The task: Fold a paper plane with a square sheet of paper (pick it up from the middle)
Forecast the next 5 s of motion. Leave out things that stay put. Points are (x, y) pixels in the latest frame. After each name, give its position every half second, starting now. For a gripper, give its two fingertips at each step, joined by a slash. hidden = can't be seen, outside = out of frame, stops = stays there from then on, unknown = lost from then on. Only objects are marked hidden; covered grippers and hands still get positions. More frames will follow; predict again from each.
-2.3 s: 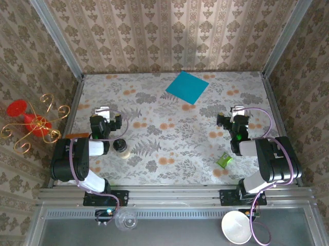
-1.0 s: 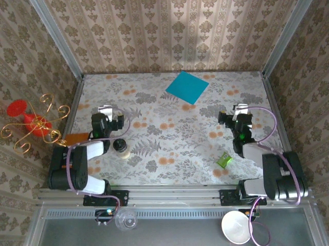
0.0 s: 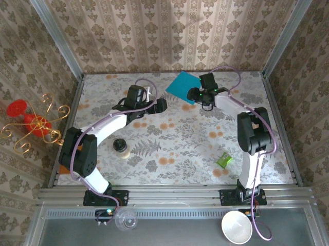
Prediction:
blue square paper sheet: (187, 88) (187, 88) (187, 88) (181, 116) (180, 129) (180, 133) (181, 137) (181, 138) (180, 138) (179, 137) (176, 133)
robot's left gripper: (150, 106)/(165, 104) (150, 112)/(164, 109) (150, 113)/(163, 110) (142, 114)/(155, 109) (143, 117)/(157, 112) (155, 128)/(170, 124) (163, 136)/(176, 131) (164, 136)/(177, 131) (165, 133)/(178, 128) (167, 136)/(180, 131) (167, 136)/(179, 131)
robot's right gripper: (191, 96)/(199, 99) (186, 95)/(193, 97) (186, 95)/(192, 97) (186, 117)/(193, 117) (186, 145)/(194, 145) (189, 131)/(197, 134) (192, 134)/(199, 136) (192, 136)/(199, 138) (192, 136)/(198, 138) (190, 135)/(196, 137) (184, 135)/(189, 137)

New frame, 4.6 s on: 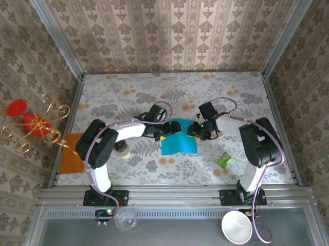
blue square paper sheet: (179, 137) (176, 132) (172, 128) (170, 124) (172, 120) (173, 118) (173, 118) (173, 118) (177, 121) (188, 129) (181, 139)
robot's left gripper: (167, 136)/(180, 131) (167, 136)/(179, 131) (167, 136)/(174, 133) (166, 119)/(170, 118) (171, 116)/(173, 115) (169, 118)/(171, 116) (167, 119)/(170, 117) (167, 118)/(170, 116) (152, 120)/(161, 112) (147, 123)/(158, 116) (158, 137)/(169, 133)
robot's right gripper: (189, 135)/(195, 137) (182, 135)/(186, 137) (180, 136)/(184, 138) (187, 120)/(194, 125) (178, 117)/(183, 120) (180, 118)/(181, 119) (181, 118)/(182, 119) (178, 119)/(179, 119) (191, 115)/(191, 115) (183, 119)/(183, 119) (181, 139)/(181, 139)

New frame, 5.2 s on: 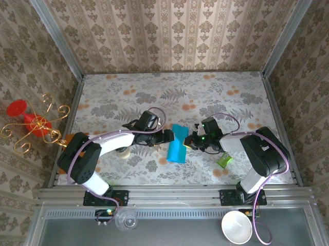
robot's left gripper: (162, 142)/(173, 139) (166, 142)/(175, 141) (167, 143)/(173, 142) (167, 143)/(173, 143) (167, 143)/(174, 143) (167, 143)/(174, 144) (167, 143)/(174, 144) (167, 143)/(173, 144) (167, 143)/(174, 143) (161, 129)/(167, 128) (175, 140)/(177, 139)
robot's right gripper: (184, 143)/(184, 143) (184, 142)/(184, 142) (188, 139)/(190, 141) (198, 133)/(200, 134) (199, 134)/(201, 136) (197, 135)/(199, 137) (185, 143)/(186, 144) (182, 142)/(183, 143) (183, 145)/(184, 145) (180, 142)/(181, 142) (180, 142)/(181, 142)

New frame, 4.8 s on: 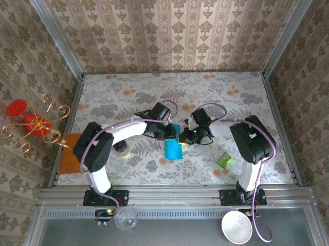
robot's left gripper: (172, 137)/(175, 137) (175, 142)/(176, 142) (168, 143)/(168, 142) (166, 139)/(167, 139) (166, 137)/(166, 136) (167, 132)/(167, 132) (171, 133)/(171, 132) (159, 125)/(160, 124) (171, 130)/(172, 129) (158, 122)/(159, 121) (173, 137)/(173, 137)

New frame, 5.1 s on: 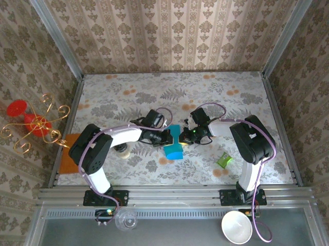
robot's left gripper: (172, 143)/(173, 143) (169, 148)/(170, 148) (159, 149)/(160, 149) (169, 144)/(170, 144) (160, 146)/(160, 146) (170, 145)/(171, 145) (160, 157)/(160, 157) (171, 152)/(171, 152) (169, 156)/(170, 156) (162, 157)/(163, 157) (168, 136)/(171, 135)
robot's right gripper: (182, 143)/(182, 143) (182, 143)/(182, 143) (182, 143)/(182, 143) (182, 143)/(182, 143) (182, 143)/(182, 143) (182, 143)/(182, 143) (182, 143)/(182, 143) (182, 143)/(182, 143) (182, 143)/(182, 143) (182, 141)/(183, 141) (182, 131)/(185, 132)

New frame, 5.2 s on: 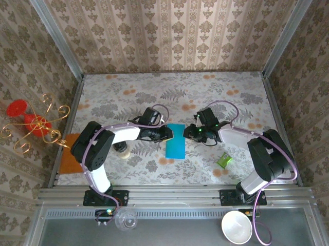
robot's left gripper: (170, 138)/(173, 137) (169, 138)/(171, 137) (167, 135)/(169, 134) (167, 135)/(169, 134) (167, 135)/(169, 134) (168, 132)/(170, 131) (167, 131)/(169, 131) (168, 131)/(169, 131) (166, 129)/(167, 129) stops
robot's right gripper: (185, 135)/(189, 136) (184, 139)/(187, 140) (186, 148)/(190, 150) (181, 147)/(185, 150) (180, 146)/(182, 147) (181, 147)/(182, 147) (181, 146)/(181, 146) (173, 140)/(173, 140) stops

